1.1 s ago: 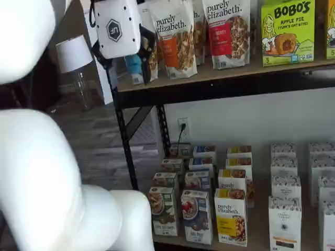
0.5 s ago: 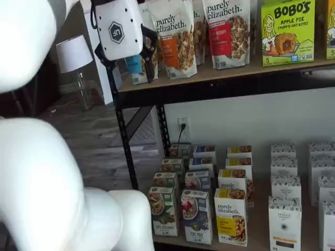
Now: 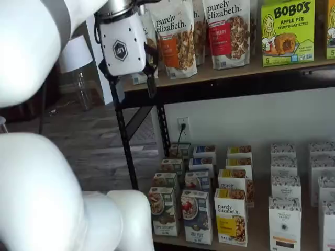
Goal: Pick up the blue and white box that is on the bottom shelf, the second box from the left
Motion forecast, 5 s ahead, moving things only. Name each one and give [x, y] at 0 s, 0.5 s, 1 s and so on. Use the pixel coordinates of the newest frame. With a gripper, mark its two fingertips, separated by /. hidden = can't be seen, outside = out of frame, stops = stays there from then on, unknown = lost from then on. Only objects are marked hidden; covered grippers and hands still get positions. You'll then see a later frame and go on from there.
gripper: [122, 96]/[151, 92] [125, 115]/[154, 112] [131, 129]/[159, 127] [136, 136]/[163, 135] [142, 144]/[168, 142] [141, 150]/[167, 150] [140, 154]/[165, 154] [141, 159]/[165, 160] [146, 168]/[170, 169] [148, 176]/[171, 177] [149, 183]/[172, 184]

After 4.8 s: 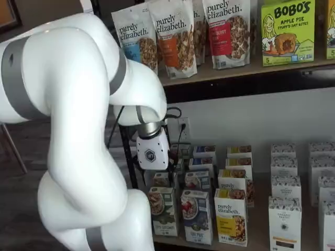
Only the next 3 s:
gripper: [149, 181]/[171, 181] [152, 187]/[174, 188] [160, 192]/[181, 193] [165, 195]/[186, 196] [167, 196]/[188, 196] [170, 195]/[190, 196] [172, 195]/[192, 196]

